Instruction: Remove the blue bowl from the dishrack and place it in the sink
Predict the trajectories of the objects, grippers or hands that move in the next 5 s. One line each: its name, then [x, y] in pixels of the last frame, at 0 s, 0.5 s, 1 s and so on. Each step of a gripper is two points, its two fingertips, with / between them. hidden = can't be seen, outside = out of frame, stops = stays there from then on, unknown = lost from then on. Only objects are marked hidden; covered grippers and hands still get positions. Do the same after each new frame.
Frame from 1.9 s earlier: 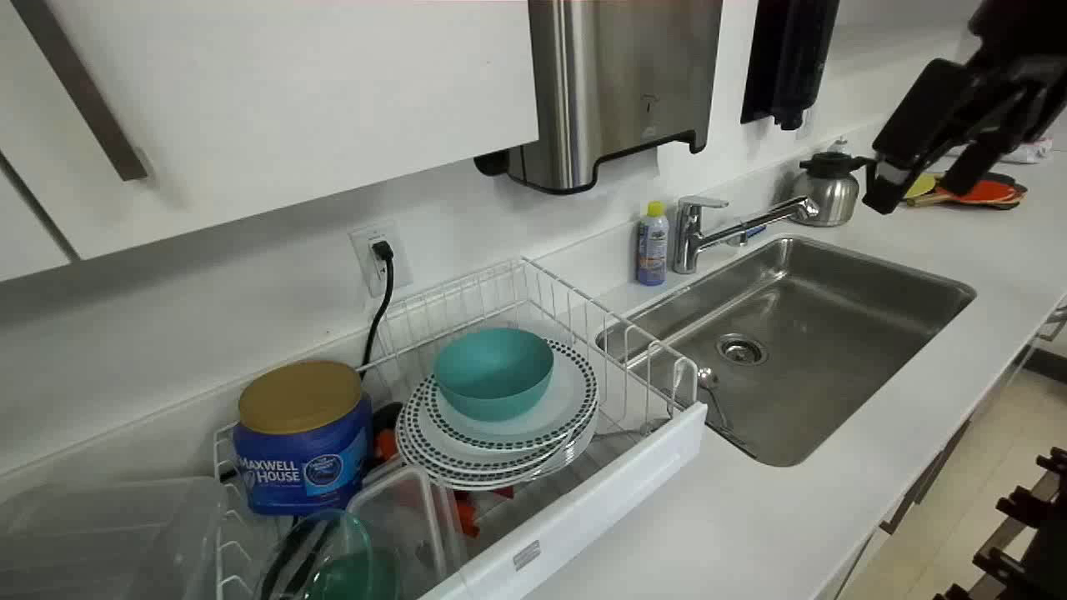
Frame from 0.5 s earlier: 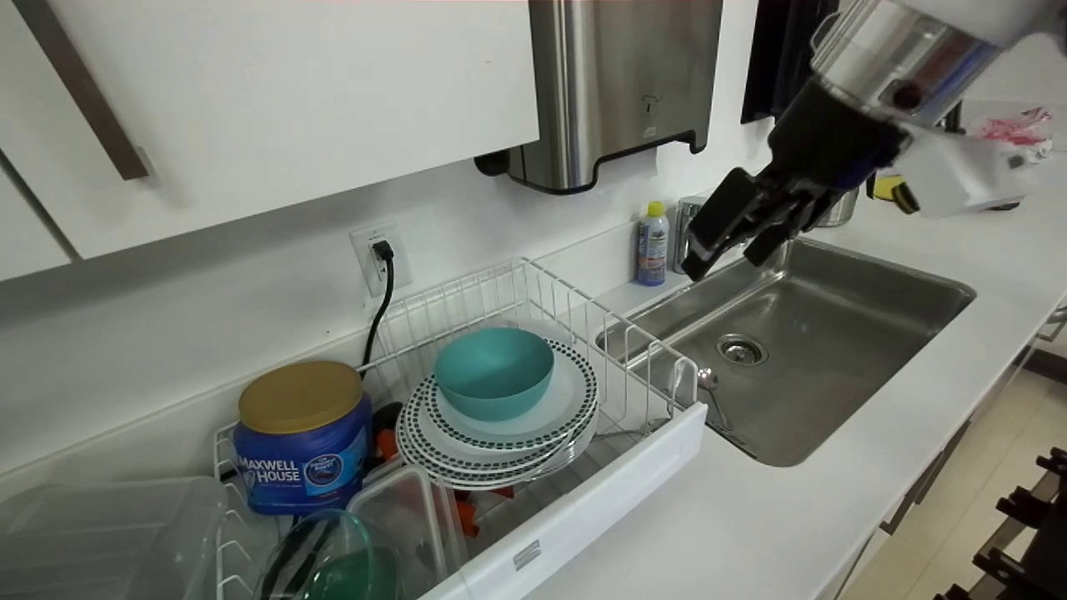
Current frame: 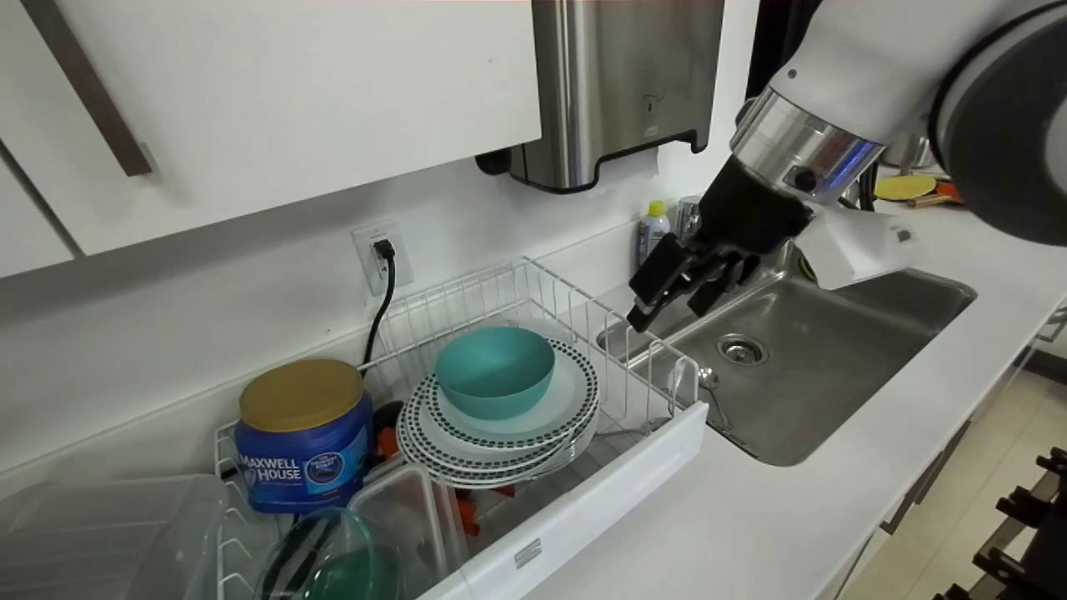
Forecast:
teal blue bowl: [493, 373] [493, 373] [493, 373] [493, 373] [493, 373] [485, 376] [472, 380] [458, 384] [459, 380] [477, 357] [512, 332]
gripper: [691, 307]/[637, 322] [684, 313]/[629, 327] [628, 339]/[563, 346] [584, 360]/[519, 357] [567, 369]/[506, 364] [559, 381]/[498, 377] [541, 388]/[506, 387] [521, 383]/[519, 383] [522, 379]/[520, 379] [540, 361]/[537, 360] [573, 337]/[570, 337]

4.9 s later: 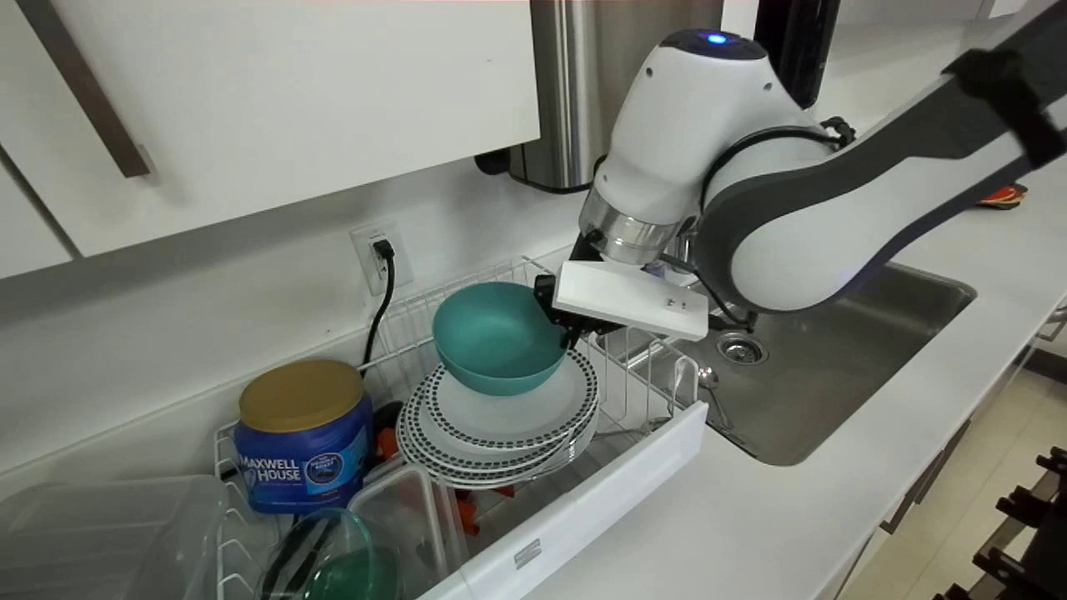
teal blue bowl: [500, 338] [589, 288] [680, 270] [696, 272] [724, 273] [720, 301] [732, 310] [742, 321] [742, 342] [739, 362] [739, 370]
gripper: [566, 342]/[564, 341] [650, 290]/[647, 290] [758, 259]/[755, 259] [766, 264]/[764, 264] [786, 266]/[783, 266] [776, 298]/[774, 298] [793, 310]/[791, 310] [795, 315]/[793, 315] [790, 342]/[788, 342] [785, 362]/[783, 361] [783, 368]/[781, 368]

